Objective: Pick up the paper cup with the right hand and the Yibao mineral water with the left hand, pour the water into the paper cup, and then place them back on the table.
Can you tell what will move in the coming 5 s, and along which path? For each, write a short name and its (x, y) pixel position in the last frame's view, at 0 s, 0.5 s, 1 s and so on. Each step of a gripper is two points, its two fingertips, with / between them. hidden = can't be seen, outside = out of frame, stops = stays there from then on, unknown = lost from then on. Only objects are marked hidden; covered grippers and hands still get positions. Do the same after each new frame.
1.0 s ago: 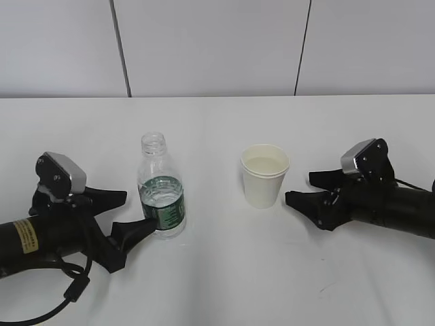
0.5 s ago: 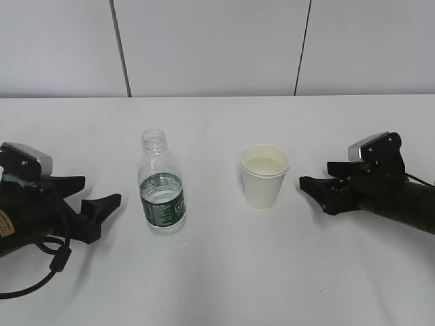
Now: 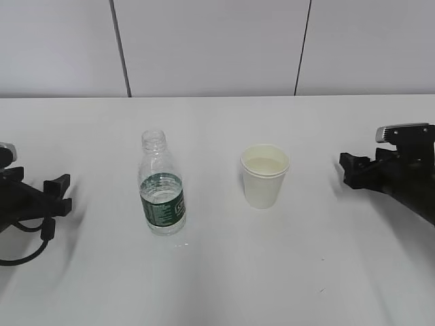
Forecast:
robot's left gripper: (30, 173)/(63, 178) (9, 178)/(43, 181) (20, 158)/(50, 157) (11, 146)/(42, 144) outside/(19, 173) outside outside outside outside stops
robot's right gripper: (346, 161)/(378, 157) (364, 163)/(398, 163) (380, 149)/(416, 149) (402, 141)/outside (414, 121)/outside outside outside outside stops

